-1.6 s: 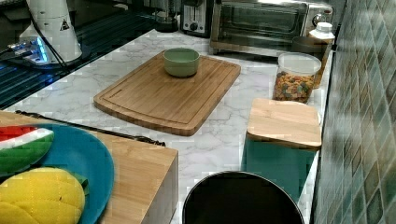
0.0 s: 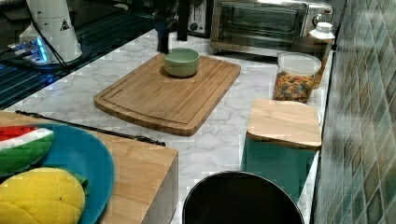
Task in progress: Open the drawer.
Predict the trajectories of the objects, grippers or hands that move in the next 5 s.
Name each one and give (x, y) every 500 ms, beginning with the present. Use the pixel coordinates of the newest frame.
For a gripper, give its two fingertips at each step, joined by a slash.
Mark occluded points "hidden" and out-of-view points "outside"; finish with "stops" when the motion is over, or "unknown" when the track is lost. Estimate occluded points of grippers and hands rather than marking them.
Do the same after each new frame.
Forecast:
wooden drawer with black handle: (38, 184) (38, 184) (38, 184) (38, 184) (38, 184) (39, 183) (40, 182) (55, 168) (74, 150) (99, 128) (106, 122)
black robot gripper: (163, 53)/(182, 40) (128, 84)/(153, 67) (93, 116)/(123, 94) (84, 130)/(116, 109) (92, 133)/(123, 117) (93, 134)/(125, 123) (90, 134)/(124, 127) (104, 122)/(138, 115) (120, 109)/(152, 103) (139, 92)/(167, 91) (144, 87)/(171, 87)

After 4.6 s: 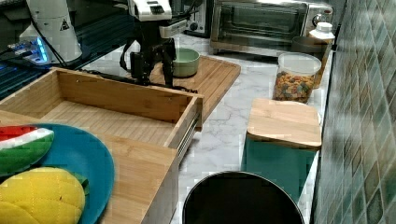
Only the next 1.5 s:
black robot gripper: (143, 88)/(170, 88) (144, 87)/(172, 87) (145, 85)/(174, 85) (145, 84)/(176, 84)

